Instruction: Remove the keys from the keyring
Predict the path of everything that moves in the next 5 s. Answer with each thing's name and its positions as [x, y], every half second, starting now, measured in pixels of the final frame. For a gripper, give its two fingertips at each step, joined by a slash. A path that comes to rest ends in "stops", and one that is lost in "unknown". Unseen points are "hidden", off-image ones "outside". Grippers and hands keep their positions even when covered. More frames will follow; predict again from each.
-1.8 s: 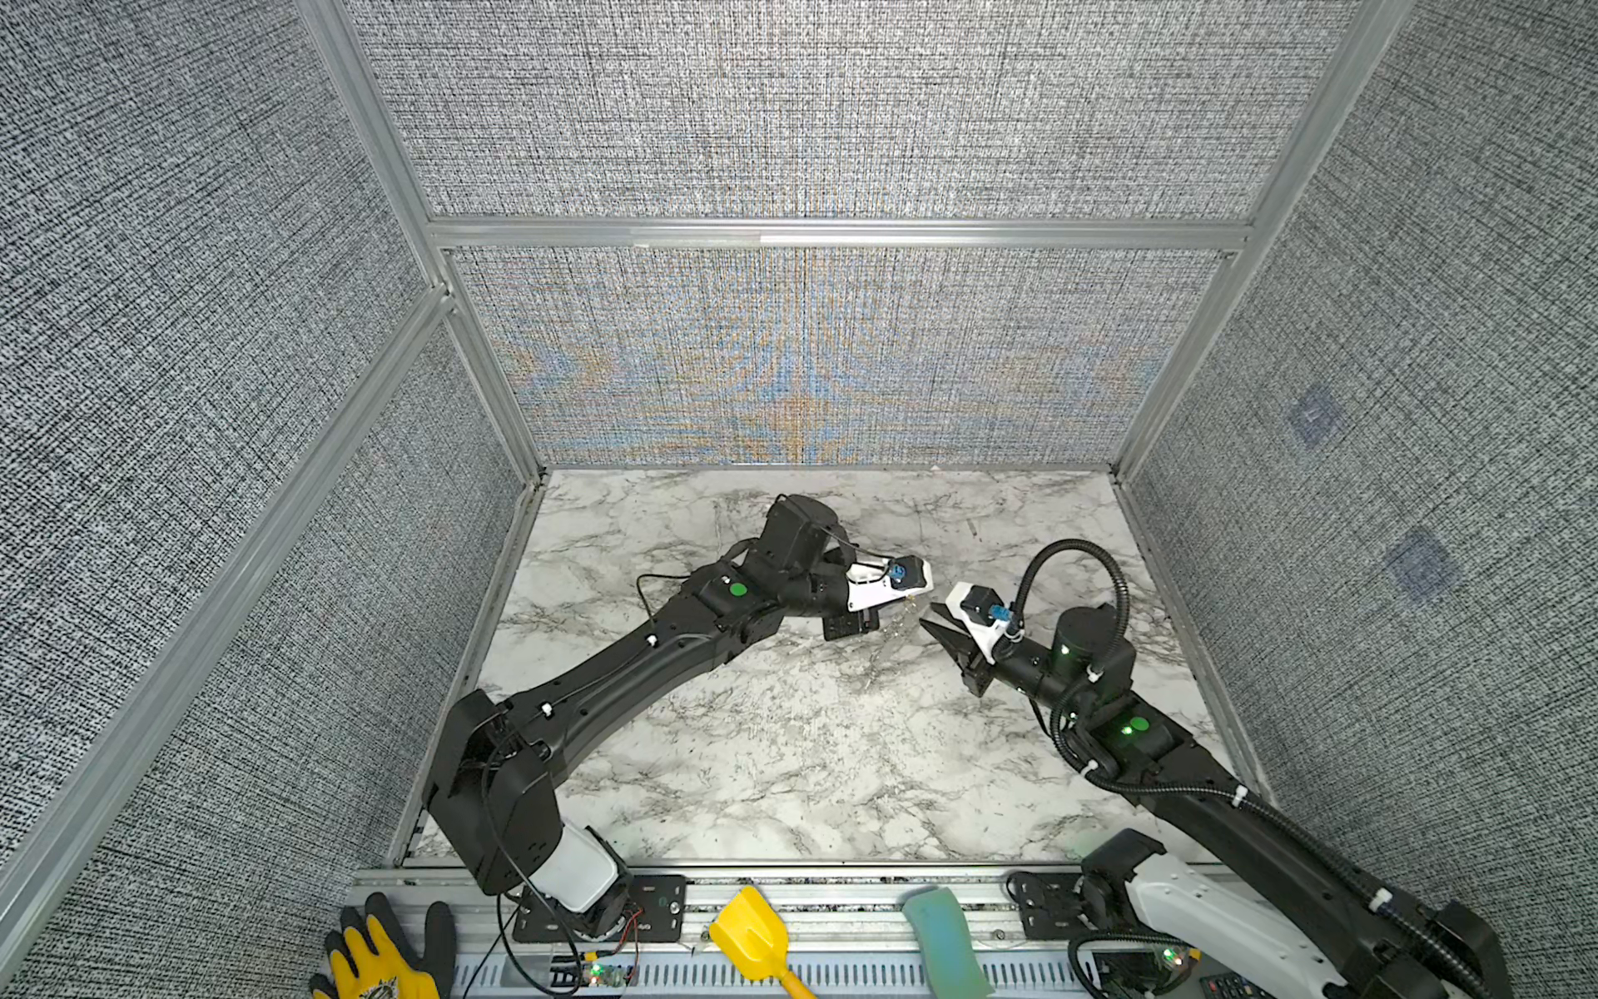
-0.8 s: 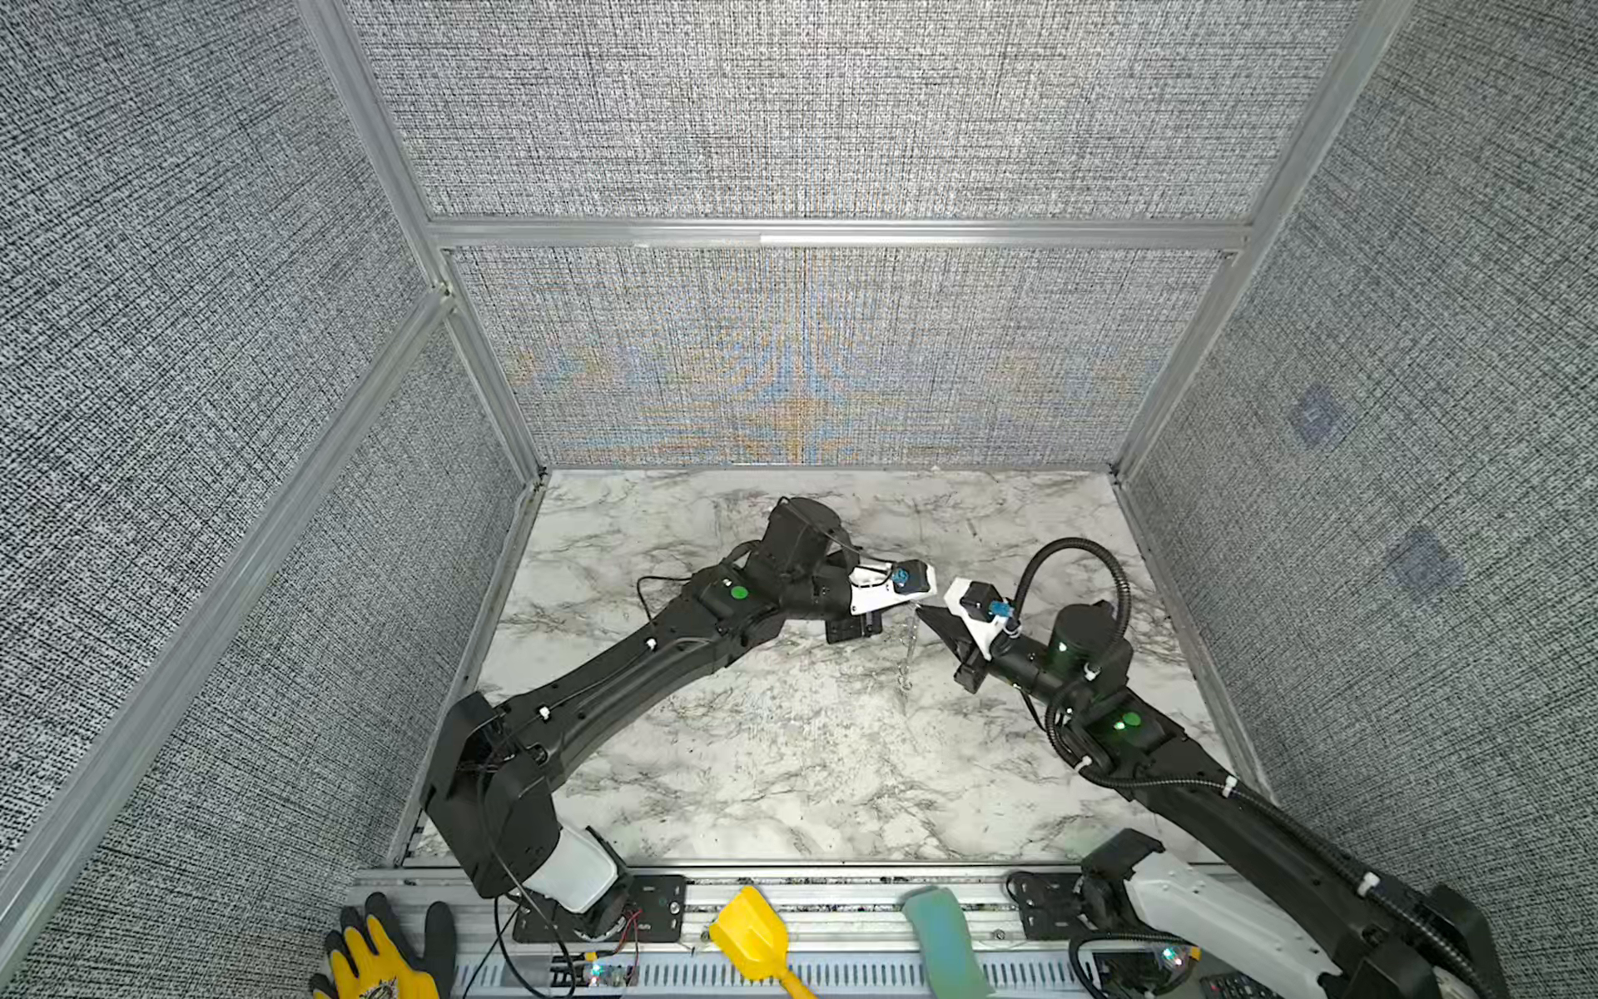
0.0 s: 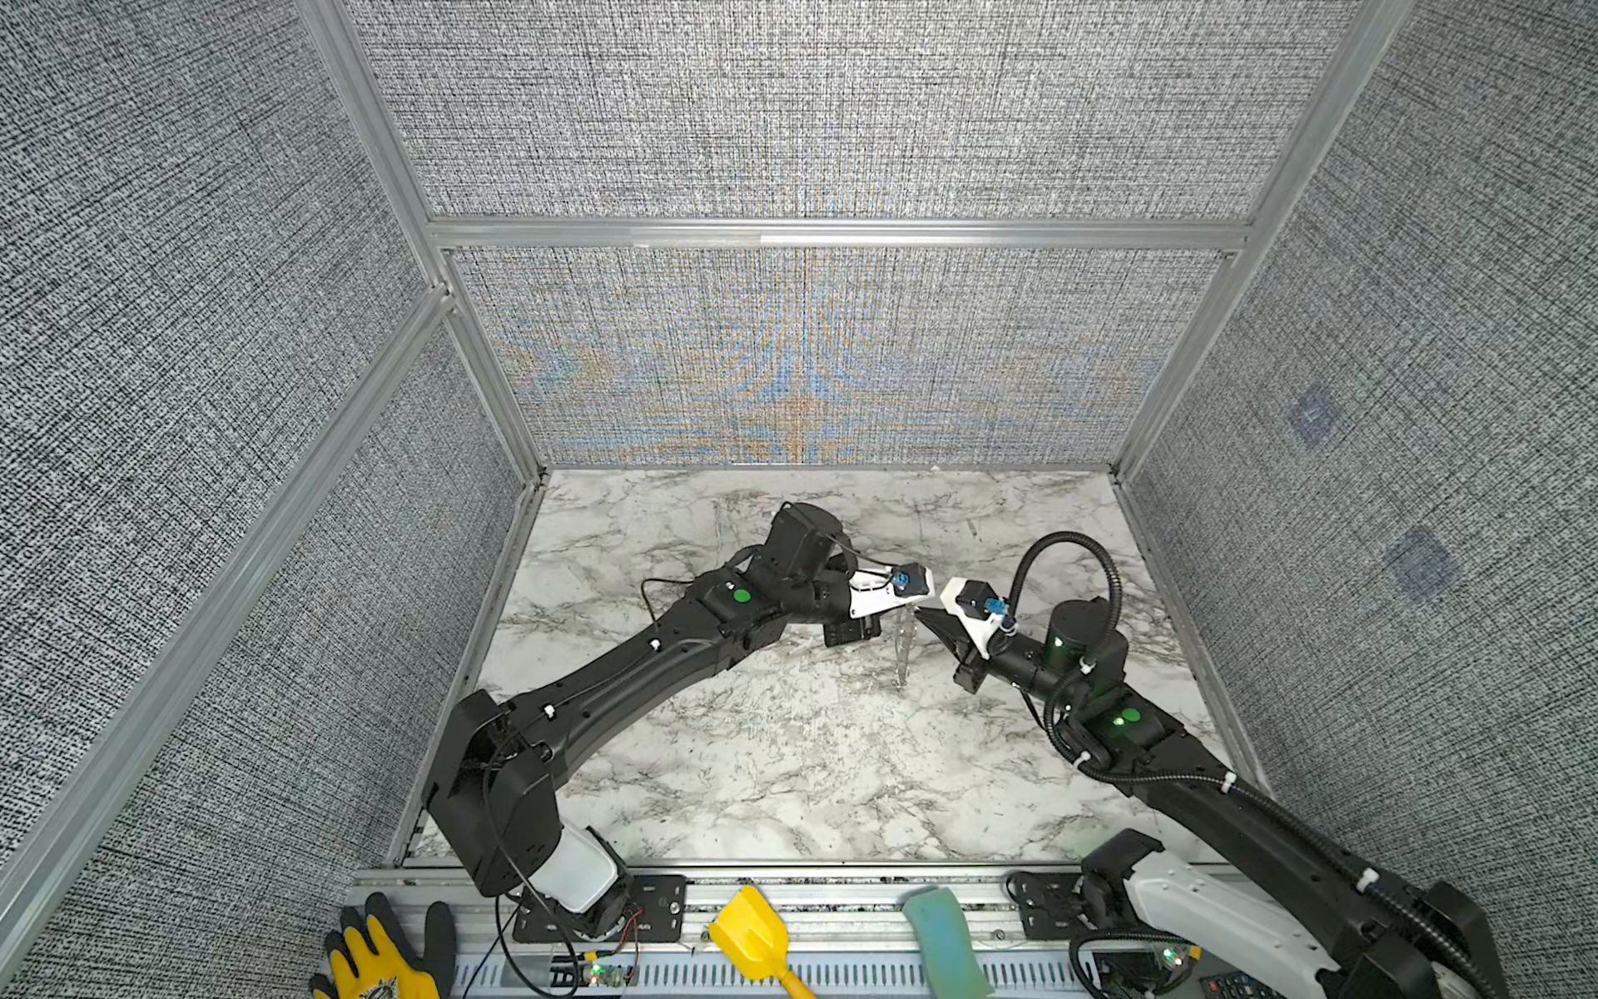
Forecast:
left gripper: [914, 594]/[916, 599] [916, 589]/[919, 594] [916, 589]/[919, 594] [916, 589]/[919, 594] [915, 589]/[918, 595] [911, 589]/[911, 596] [906, 590]/[902, 608] [901, 592]/[891, 627] [894, 564]/[889, 624] [891, 585]/[889, 623] [890, 605]/[890, 622]

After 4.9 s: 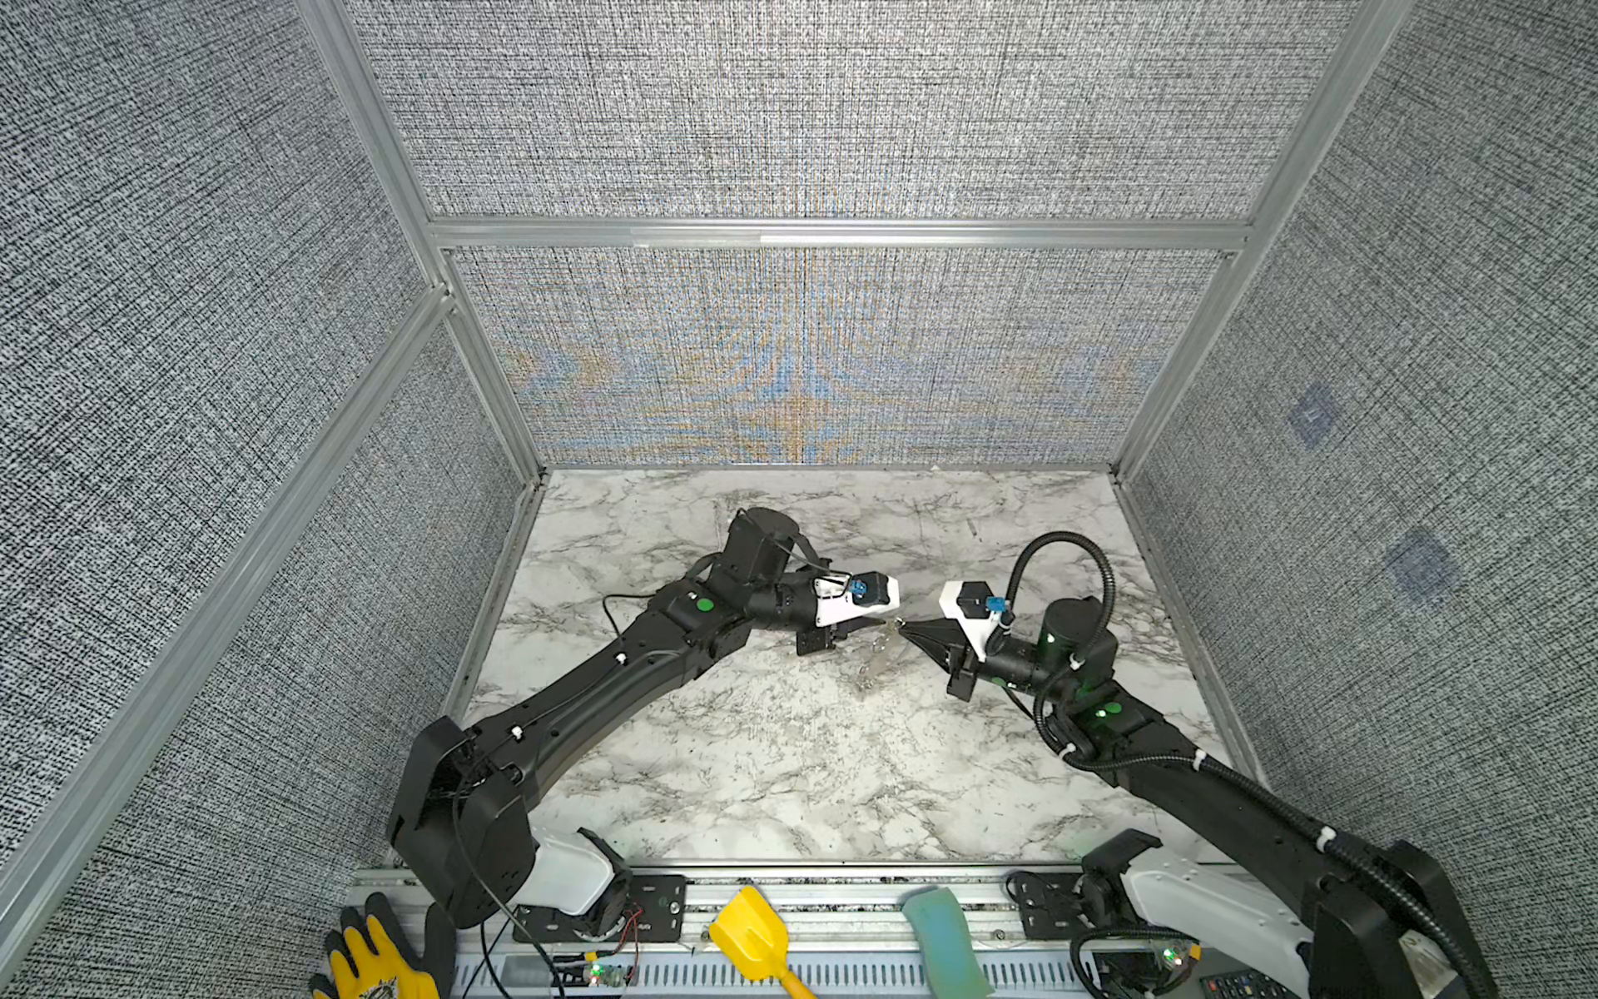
flat metal keyring plate: [886, 659] [884, 660] [881, 662] [881, 662] [859, 670] [833, 677] [814, 683] [825, 687] [833, 689] stops
left gripper: [889, 602]/[889, 622] [894, 615]/[894, 622] [894, 617]/[894, 622] [894, 621]/[894, 626] [874, 636]/[874, 641] [841, 644]/[841, 649] [817, 650]/[818, 654] [835, 651]/[838, 654] [839, 652]/[844, 652] [834, 652]/[839, 649] [814, 672]/[822, 667]
right gripper: [899, 624]/[899, 629] [899, 624]/[899, 629] [899, 624]/[899, 629] [901, 620]/[899, 629] [927, 607]/[917, 623] [930, 611]/[916, 627] [929, 618]/[915, 633] [945, 626]/[932, 637] [939, 624]/[928, 634] [919, 614]/[909, 624] [871, 647]/[861, 652]

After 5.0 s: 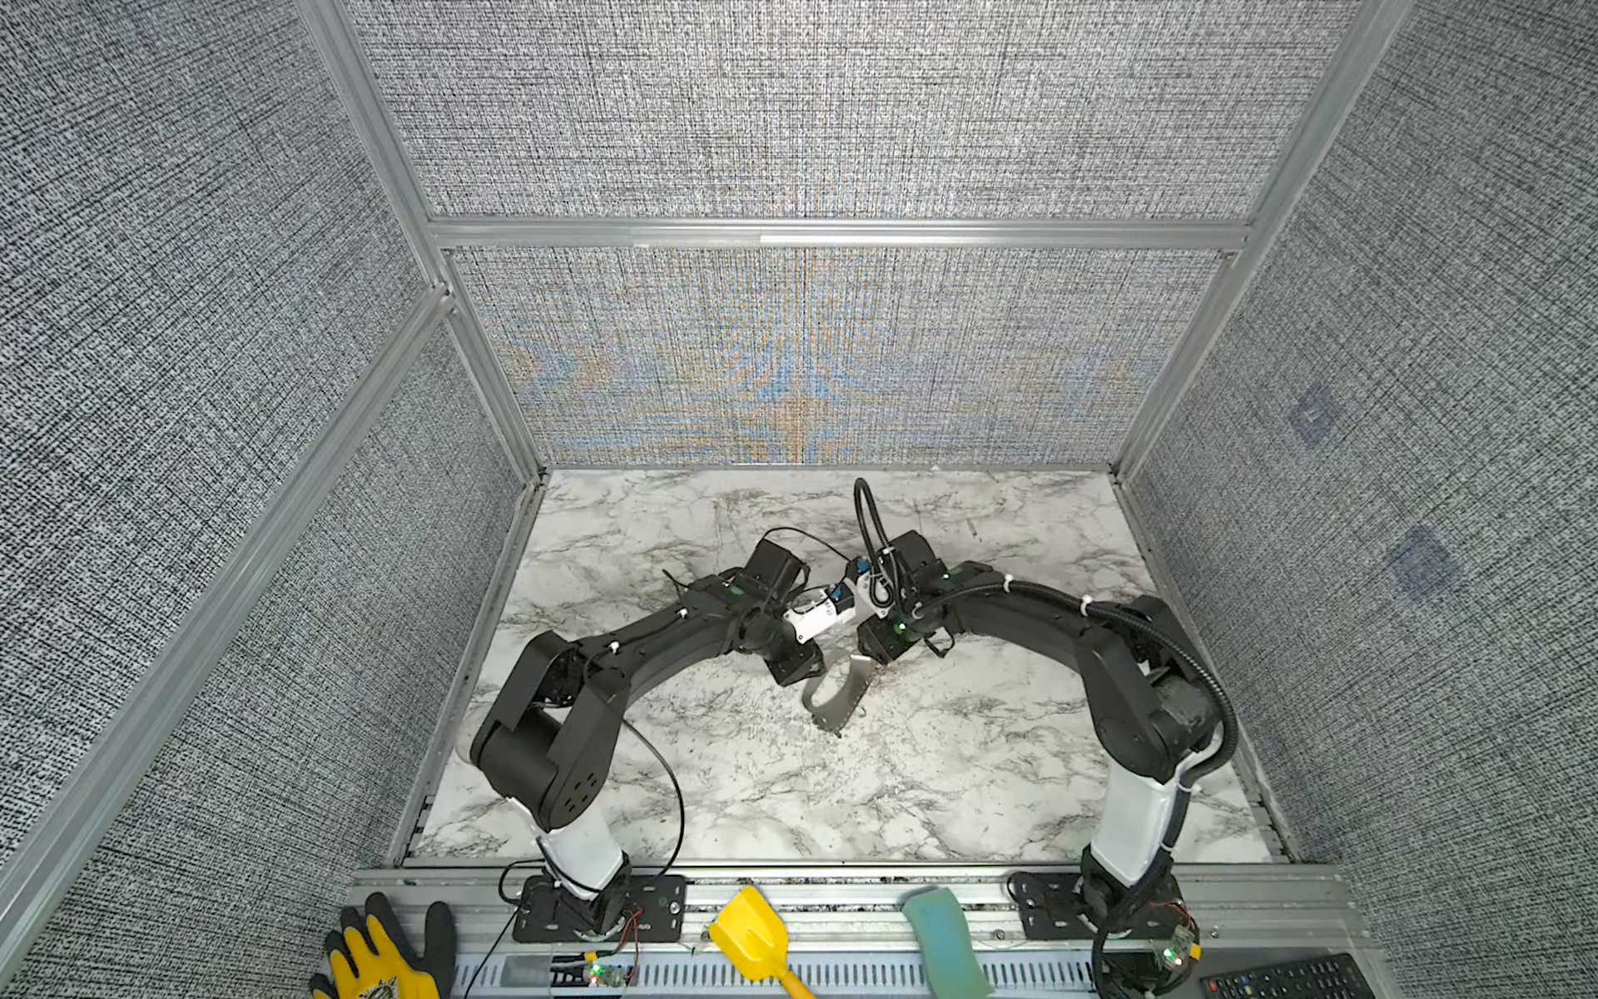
left gripper: [814, 672]/[822, 667] [791, 664]/[799, 657] [801, 664]/[808, 657] [817, 664]/[824, 657] [825, 664]/[833, 657] [837, 669]/[844, 661] [854, 675]/[862, 667] [866, 674]/[874, 667] stops
right gripper: [871, 647]/[861, 652] [866, 652]/[856, 654] [885, 649]/[875, 650] [892, 645]/[881, 641] [887, 648]/[874, 643] [899, 656]/[886, 651] [942, 637]/[935, 641] [975, 628]/[974, 639] [986, 636]/[986, 649] stops

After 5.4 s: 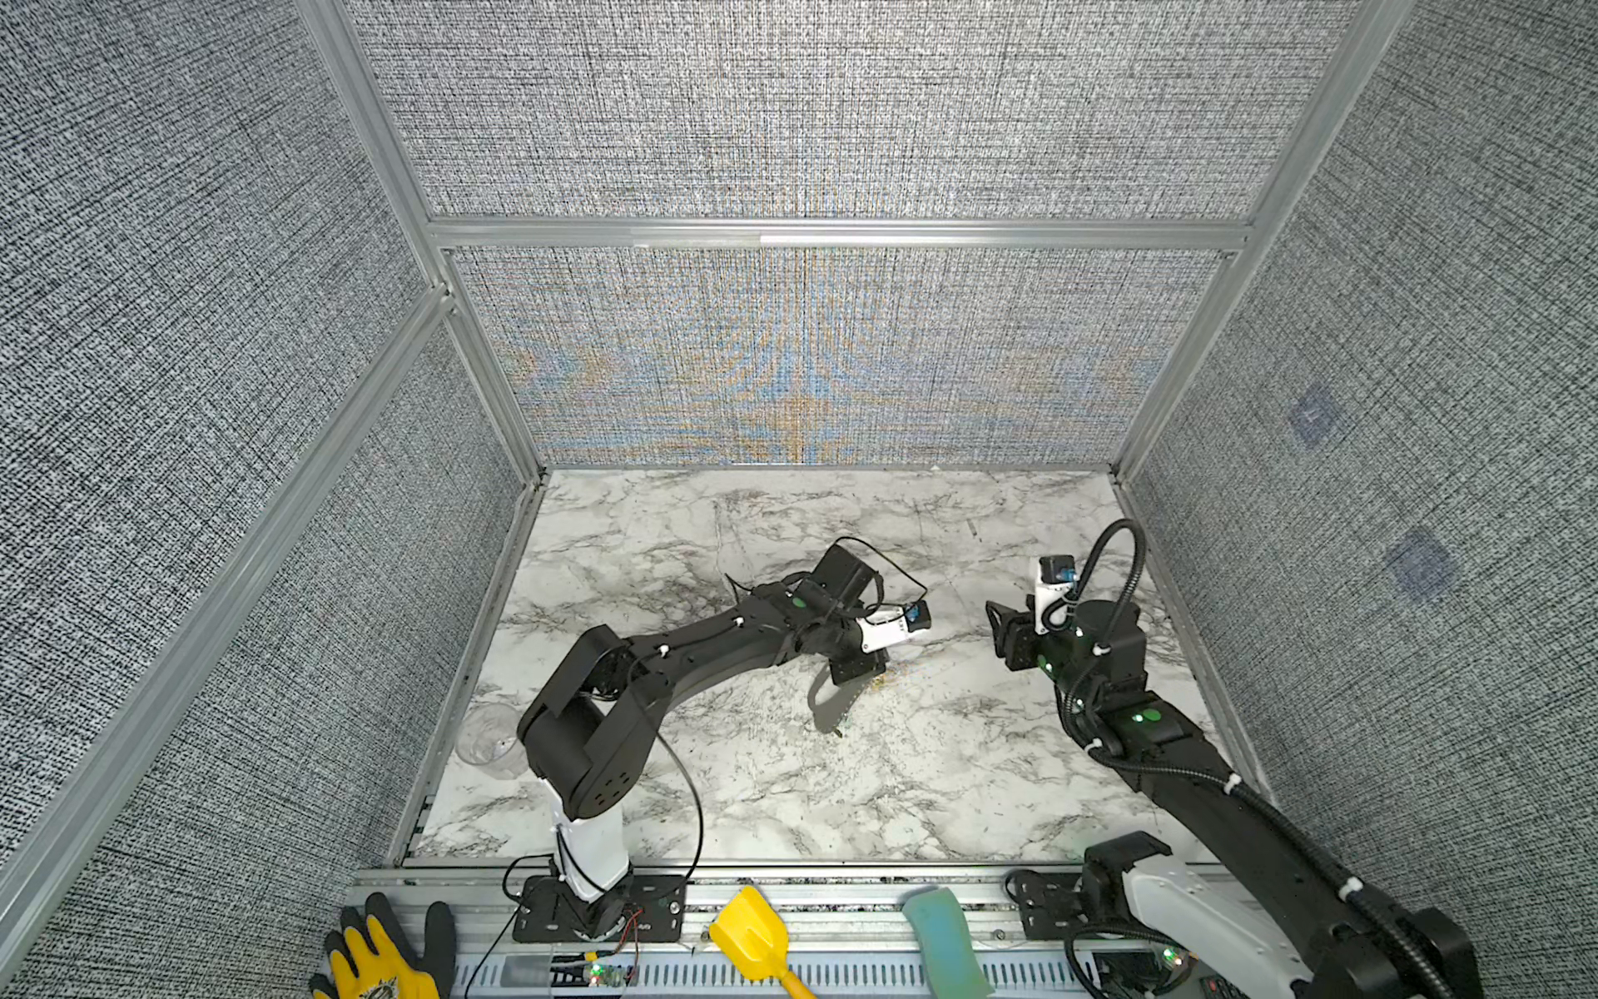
flat metal keyring plate: [836, 692] [862, 685] [885, 668] [891, 671] [899, 669] [898, 667] [897, 665] [891, 663] [879, 661] [864, 672] [891, 664]
key with yellow tag: [879, 679] [890, 659] [894, 639] [896, 647] [906, 648] [906, 640] [906, 632] [909, 625] [909, 622] hidden [906, 619]
left gripper: [874, 667]/[879, 664] [886, 638]/[888, 643] [895, 615]/[897, 620] stops
right gripper: [989, 602]/[994, 627] [977, 603]/[950, 627] [935, 612]/[922, 640] [920, 623]/[913, 646] [923, 626]/[911, 653] [918, 620]/[907, 645] [913, 614]/[903, 637] stops

